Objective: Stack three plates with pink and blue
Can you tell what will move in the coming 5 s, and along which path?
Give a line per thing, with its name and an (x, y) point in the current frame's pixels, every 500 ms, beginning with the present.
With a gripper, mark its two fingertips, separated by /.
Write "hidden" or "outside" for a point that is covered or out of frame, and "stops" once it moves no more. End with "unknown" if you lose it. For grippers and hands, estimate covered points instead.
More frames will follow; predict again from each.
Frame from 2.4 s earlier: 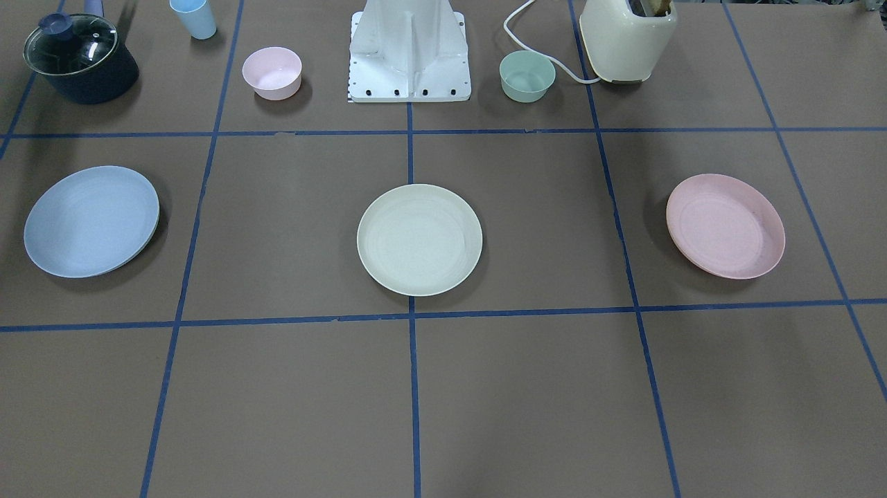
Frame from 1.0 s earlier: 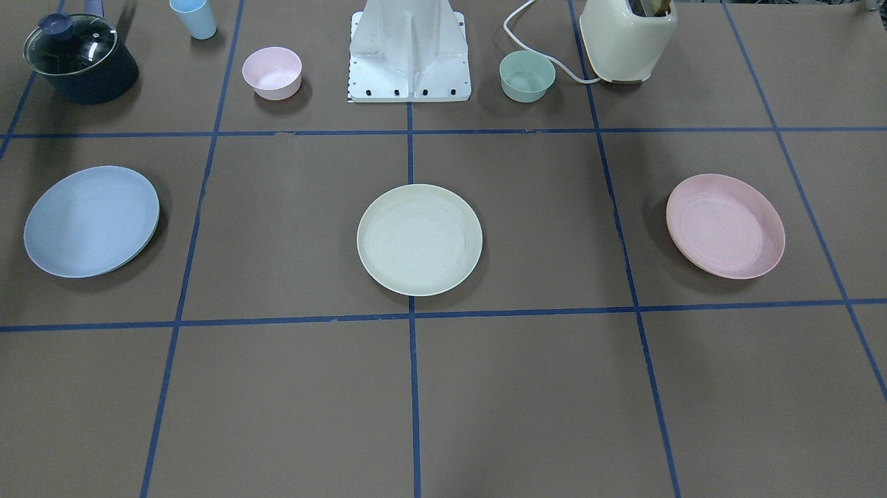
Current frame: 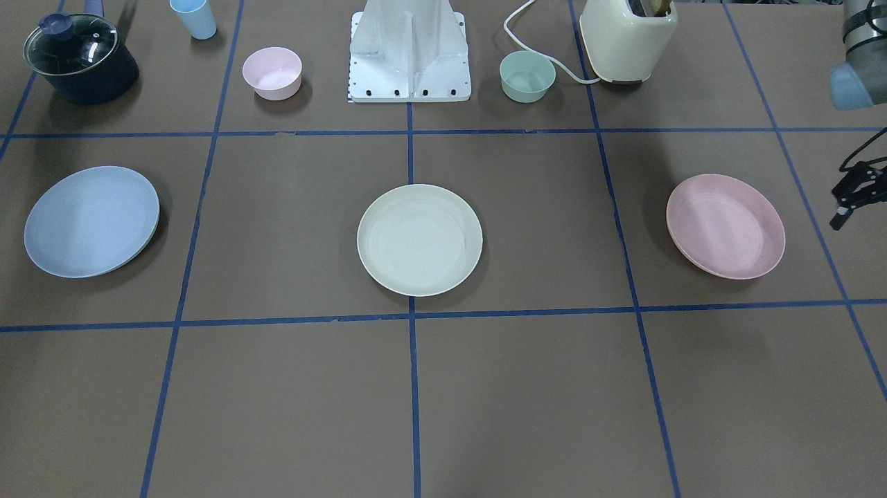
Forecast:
pink plate: (725, 225) (725, 225) (725, 225) (723, 220) (722, 215) (715, 209) (692, 199) (611, 205) (522, 214) (455, 226) (421, 233)
robot's left gripper: outside/(837, 228) (836, 227)/(789, 214) (805, 224)/(764, 212) (790, 226)/(763, 219) (779, 227)/(772, 225) (776, 227)/(774, 227) (753, 217)/(751, 216) (714, 214)/(712, 213) (584, 225)/(582, 224) (494, 233)/(492, 233) (484, 234)/(482, 234)

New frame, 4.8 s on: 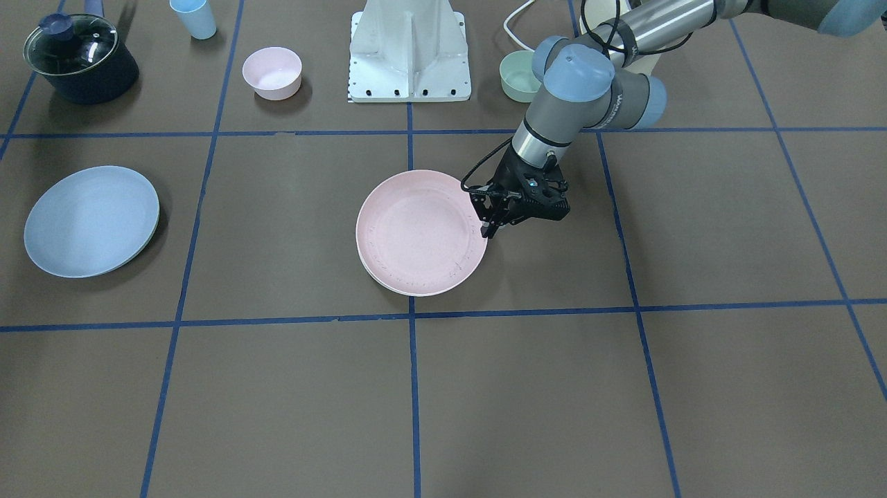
blue plate: (91, 221) (91, 221) (91, 221) (91, 221) (91, 221) (91, 221) (91, 221) (91, 221) (153, 226) (238, 233) (315, 237)
robot's left gripper: (487, 235)/(485, 235) (482, 233)/(479, 233) (489, 234)/(472, 232) (544, 219)/(496, 205) (696, 217)/(639, 196) (822, 215)/(756, 192) stops
robot's right gripper: outside outside outside outside (45, 197)/outside (59, 218)/(25, 222) (52, 220)/(27, 223) (50, 224)/(34, 226) (59, 230)/(56, 230) (133, 239)/(131, 240) (271, 241)/(269, 241)

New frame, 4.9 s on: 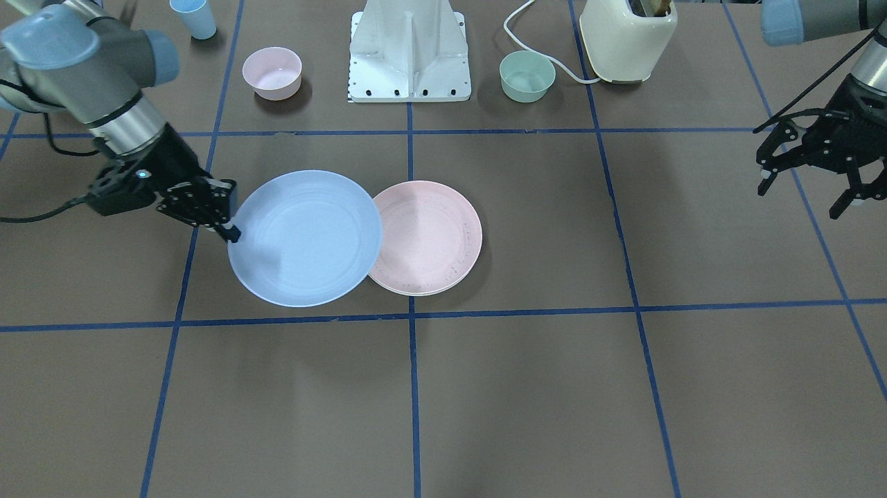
blue plate: (305, 238) (351, 235) (396, 232) (418, 234) stops
robot's left gripper: (828, 215)/(762, 193) (827, 215)/(761, 194) (826, 215)/(760, 194) (827, 216)/(761, 195) (833, 215)/(767, 196) (872, 209)/(804, 194) outside/(872, 203) outside outside outside outside
robot's right gripper: (240, 244)/(238, 244) (346, 225)/(344, 225) (367, 229)/(365, 229) (373, 231)/(348, 232) (326, 221)/(270, 223) (117, 235)/(41, 250) outside outside outside stops

